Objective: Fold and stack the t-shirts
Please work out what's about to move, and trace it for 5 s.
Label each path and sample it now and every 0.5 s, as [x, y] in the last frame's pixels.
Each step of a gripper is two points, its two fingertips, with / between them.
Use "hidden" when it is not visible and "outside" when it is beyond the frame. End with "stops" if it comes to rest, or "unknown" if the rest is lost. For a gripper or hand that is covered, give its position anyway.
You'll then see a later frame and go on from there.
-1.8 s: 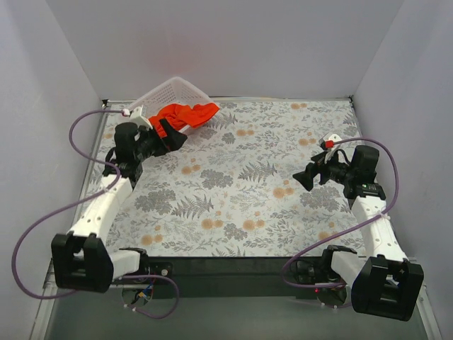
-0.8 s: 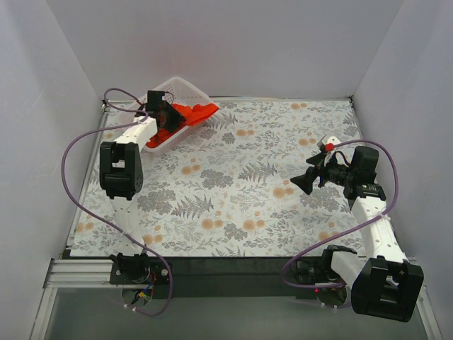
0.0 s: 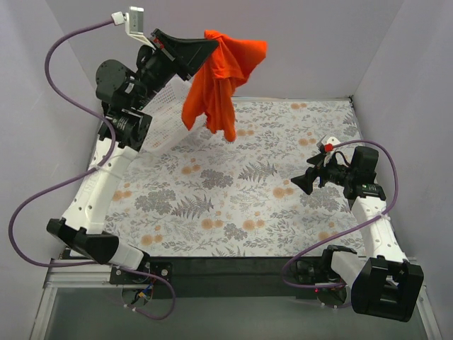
orange t-shirt: [221, 79] [216, 136] [210, 193] [216, 204] [223, 215] [225, 220] [225, 219] [235, 212] [250, 199] [259, 192] [258, 192]
robot's left gripper: [213, 36]/[213, 36] [220, 61]/[220, 61] [244, 148]/[244, 148] [242, 144]/[242, 144] [224, 235]/[231, 224] [208, 204]/[218, 188] [188, 209]/[196, 189] [186, 205]/[194, 185] [196, 201]/[208, 183] [216, 188]/[227, 174] [244, 153]/[255, 140]
robot's right gripper: [292, 176]/[307, 160] [297, 174]/[314, 159] [298, 175]/[314, 160] [293, 181]/[306, 164] [292, 183]/[305, 167] [269, 185]/[277, 177] [255, 189]/[260, 187] [277, 148]/[277, 148] [330, 190]/[330, 190] [325, 196]/[325, 196] [319, 197]/[319, 197]

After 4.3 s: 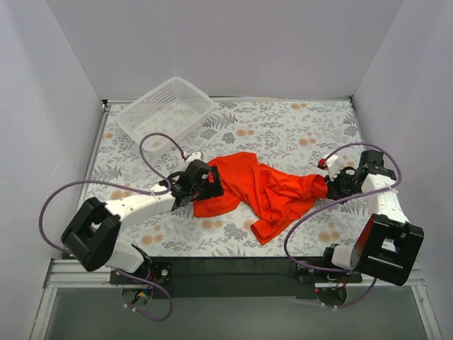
orange t-shirt: [260, 192] [259, 192] [258, 193] [263, 195] [266, 202] [266, 205] [264, 206] [263, 207] [261, 192] [265, 170] [273, 198]
robot's left gripper: [208, 196]/[220, 182] [236, 155]/[247, 142] [249, 157]/[258, 147] [246, 154]/[246, 154] [210, 184]/[210, 184] [200, 218]/[200, 218] [191, 215]/[197, 197] [188, 210]/[196, 191] [203, 192]/[203, 192] [193, 147]/[193, 147] [195, 220]/[196, 215]
robot's right gripper: [327, 195]/[327, 195] [321, 197]/[321, 197] [318, 197]/[318, 197] [320, 195]/[320, 195] [332, 180]/[332, 180] [337, 181]/[337, 181] [336, 179]/[347, 172] [307, 177]/[316, 173] [303, 178]/[303, 178] [320, 137]/[320, 137] [318, 221]/[322, 210]

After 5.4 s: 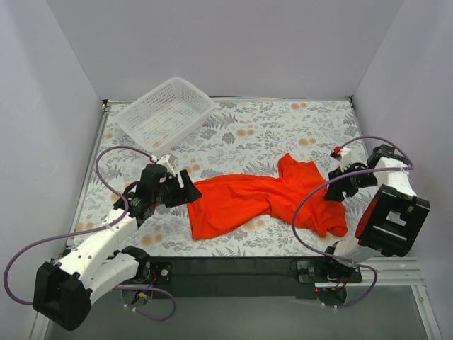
orange t-shirt: [273, 198] [273, 198] [273, 198] [273, 198] [273, 198] [273, 198] [273, 198] [273, 198] [273, 184] [273, 167] [273, 151]
robot's left gripper: [192, 200]/[200, 187] [195, 203]/[204, 191] [195, 194]/[202, 184] [190, 190]/[195, 182] [194, 190]/[194, 190] [194, 186]/[194, 186] [194, 187]/[194, 187] [194, 187]/[194, 187] [193, 187]/[193, 187] [194, 186]/[194, 186] [180, 149]/[180, 149]
robot's right gripper: [325, 197]/[333, 191] [323, 197]/[327, 195] [323, 185]/[328, 182] [321, 184]/[325, 181] [314, 171]/[319, 167] [299, 165]/[304, 162] [302, 164]/[307, 162] [309, 163]/[316, 161] [316, 157]/[323, 155] [315, 165]/[316, 165] [344, 120]/[344, 120]

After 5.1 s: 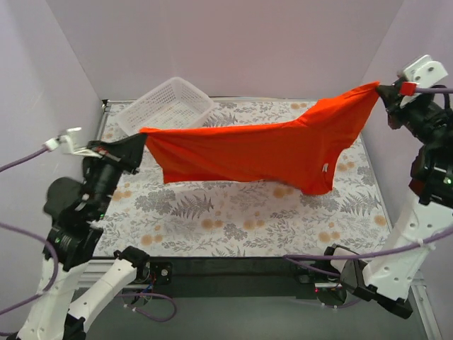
orange t-shirt: [273, 147] [280, 169] [282, 189] [264, 191] [261, 174] stops
robot's left gripper: [146, 128]/[146, 128] [87, 119]/[87, 119] [175, 125]/[175, 125] [198, 143]/[198, 143] [198, 125]/[198, 125] [201, 122]/[210, 113] [194, 196]/[199, 184] [192, 200]/[197, 187] stops
robot's right gripper: [379, 83]/[379, 83] outside [374, 74]/[374, 74] [318, 124]/[318, 124] [321, 102]/[321, 102] [310, 120]/[327, 110] [305, 222]/[306, 205] [294, 225]/[294, 214] [294, 215]/[297, 198] [292, 232]/[290, 221] [290, 225]/[289, 222]

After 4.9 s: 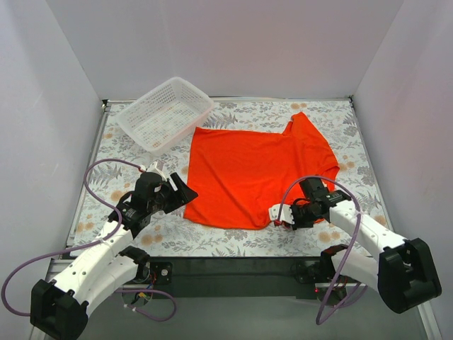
orange t-shirt: [260, 174] [262, 177] [263, 178] [263, 178] [263, 178] [264, 177] [269, 173] [270, 171] [273, 172] [281, 176] [285, 178]
robot's left gripper: [190, 200]/[194, 187] [190, 201]/[194, 188] [191, 196]/[197, 182] [203, 149]/[214, 135] [200, 152]/[211, 141] [198, 147]/[210, 136] [193, 153]/[205, 142] [194, 158]/[205, 147] [194, 157]/[205, 147] [195, 157]/[206, 146] [203, 155]/[213, 145]
robot's right gripper: [291, 223]/[291, 223] [316, 237]/[316, 237] [311, 212]/[308, 193] [313, 146]/[326, 139] [326, 149]/[337, 147] [332, 143]/[332, 143] [328, 150]/[339, 146] [317, 195]/[325, 191] [335, 185]/[335, 185] [364, 214]/[366, 213] [340, 173]/[354, 162]

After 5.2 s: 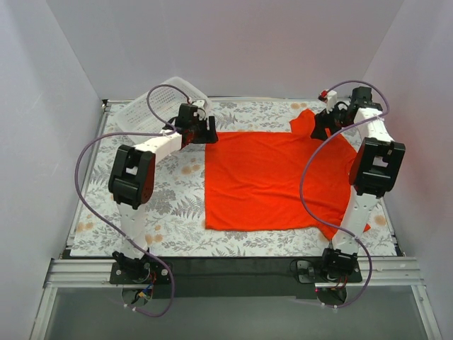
white plastic basket: [162, 115] [156, 114] [152, 114] [148, 115] stops
robot's left gripper: [208, 142]/[218, 135] [206, 138]/[215, 132] [190, 142]/[199, 133] [196, 140]/[206, 131] [199, 136]/[205, 131] [203, 136]/[203, 136] [204, 137]/[204, 137] [205, 137]/[205, 137] [206, 139]/[206, 139] [204, 145]/[204, 145] [205, 148]/[205, 148]
robot's right gripper: [312, 135]/[321, 127] [310, 133]/[319, 127] [309, 136]/[318, 130] [309, 129]/[318, 123] [305, 122]/[313, 118] [303, 115]/[312, 113] [298, 109]/[305, 108] [303, 107]/[311, 108] [307, 113]/[309, 112] [312, 126]/[312, 126] [320, 121]/[325, 121]

